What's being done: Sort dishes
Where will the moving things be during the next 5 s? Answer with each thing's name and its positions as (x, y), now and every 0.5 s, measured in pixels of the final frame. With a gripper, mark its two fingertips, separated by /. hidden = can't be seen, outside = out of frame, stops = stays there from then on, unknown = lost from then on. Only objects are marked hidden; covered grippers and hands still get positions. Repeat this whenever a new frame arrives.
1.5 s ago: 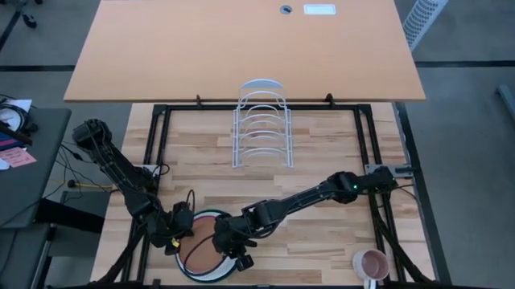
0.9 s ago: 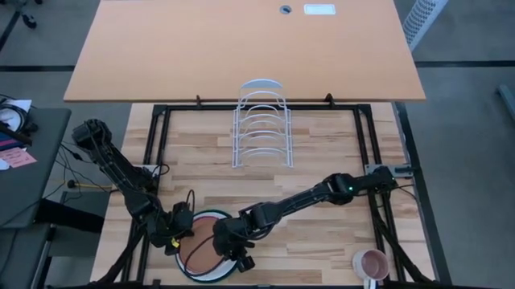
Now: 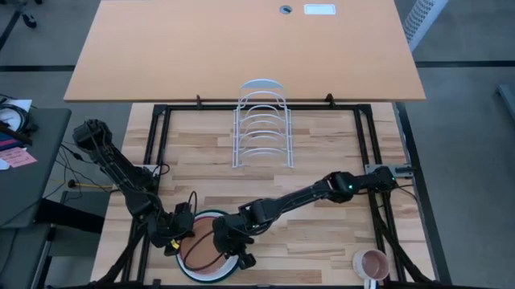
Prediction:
robot's right gripper: (226, 256)/(226, 256) (231, 247)/(231, 245) (236, 247)/(235, 246) (235, 246)/(235, 246) (235, 247)/(235, 246) (233, 247)/(233, 246) (231, 254)/(230, 249) (231, 254)/(229, 248) (231, 254)/(229, 248) (227, 255)/(225, 250) (225, 256)/(223, 251)

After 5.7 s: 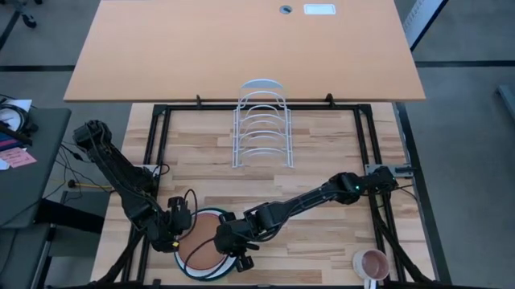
terracotta plate: (204, 241) (203, 242) (202, 242) (202, 241) (202, 240) (202, 239) (201, 238) (201, 236) (205, 231) (218, 215) (231, 200)
robot's left gripper: (188, 229)/(188, 229) (189, 229)/(189, 229) (189, 230)/(189, 230) (189, 230)/(189, 230) (189, 231)/(189, 231) (189, 231)/(189, 231) (191, 229)/(191, 229) (191, 232)/(191, 232) (194, 219)/(194, 219) (197, 198)/(197, 198) (194, 190)/(194, 190)
robot's right gripper: (224, 254)/(222, 249) (223, 253)/(222, 248) (222, 255)/(220, 249) (222, 256)/(218, 246) (223, 254)/(218, 246) (222, 252)/(217, 245) (220, 252)/(219, 252) (220, 252)/(220, 252) (219, 251)/(219, 251) (228, 236)/(228, 236) (246, 227)/(245, 227)

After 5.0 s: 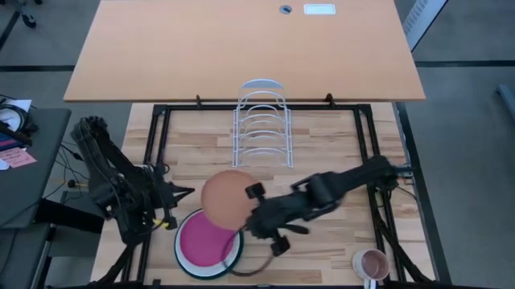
terracotta plate: (231, 200) (268, 191) (289, 192) (321, 150) (310, 165) (298, 182) (297, 189) (297, 192) (293, 193) (273, 190) (309, 122)
robot's left gripper: (194, 190)/(194, 190) (191, 190)/(191, 190) (192, 192)/(192, 192) (192, 192)/(192, 192) (192, 192)/(192, 192) (196, 187)/(196, 187) (204, 197)/(205, 202) (212, 206)/(212, 218) (217, 200)/(221, 210) (208, 198)/(213, 208) (196, 178)/(201, 191)
robot's right gripper: (246, 227)/(245, 227) (278, 223)/(278, 223) (291, 221)/(291, 221) (314, 182)/(314, 182) (291, 160)/(291, 160) (282, 210)/(282, 210) (301, 234)/(301, 233) (303, 238)/(303, 237) (307, 239)/(307, 238) (287, 262)/(287, 261) (318, 145)/(318, 145)

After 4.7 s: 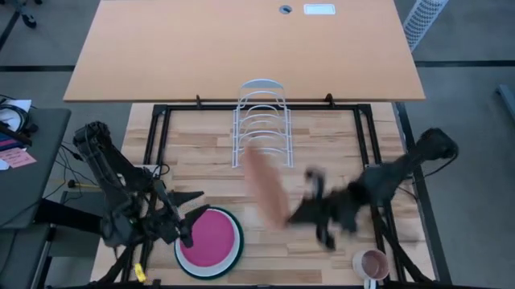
terracotta plate: (266, 185) (339, 79) (312, 117) (285, 155) (284, 156) (284, 157) (277, 143) (263, 122) (264, 107) (280, 101) (282, 102)
robot's left gripper: (203, 193)/(209, 205) (193, 170)/(197, 183) (190, 154)/(195, 167) (199, 151)/(203, 164) stops
robot's right gripper: (286, 225)/(286, 224) (348, 126)/(348, 126) (319, 164)/(319, 164) (305, 180)/(305, 180) (302, 180)/(302, 180) (304, 180)/(304, 180) (298, 167)/(298, 167) (258, 145)/(258, 145) (258, 142)/(258, 142) (272, 128)/(272, 128) (272, 125)/(272, 125)

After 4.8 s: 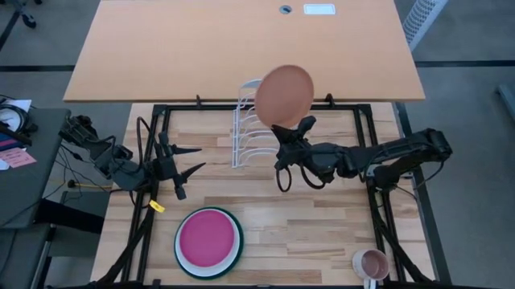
terracotta plate: (284, 98) (280, 108) (272, 113) (262, 114) (252, 115) (247, 115) (246, 115) (245, 113) (246, 111) (248, 109) (249, 108)
robot's left gripper: (202, 150)/(206, 162) (202, 150)/(206, 162) (202, 150)/(205, 162) (198, 145)/(202, 157) (191, 137)/(196, 149) (190, 135)/(196, 147) (190, 127)/(196, 140) (191, 113)/(203, 133) (201, 94)/(218, 115) (221, 91)/(237, 108) (218, 87)/(231, 98)
robot's right gripper: (272, 126)/(272, 126) (273, 134)/(273, 134) (246, 145)/(246, 145) (242, 145)/(242, 145) (242, 141)/(242, 141) (242, 137)/(242, 137) stops

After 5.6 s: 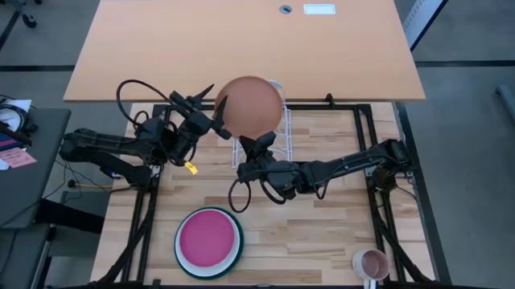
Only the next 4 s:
terracotta plate: (249, 108) (249, 116) (245, 131) (245, 128) (244, 123) stops
robot's left gripper: (213, 84)/(226, 94) (194, 100)/(206, 112) (194, 122)/(198, 139) (202, 121)/(209, 141) (200, 103)/(214, 121) (212, 90)/(223, 105) (217, 92)/(223, 100) (223, 97)/(223, 98) (223, 100)/(223, 101)
robot's right gripper: (241, 137)/(241, 137) (243, 143)/(243, 143) (241, 156)/(241, 156) (241, 153)/(241, 153) stops

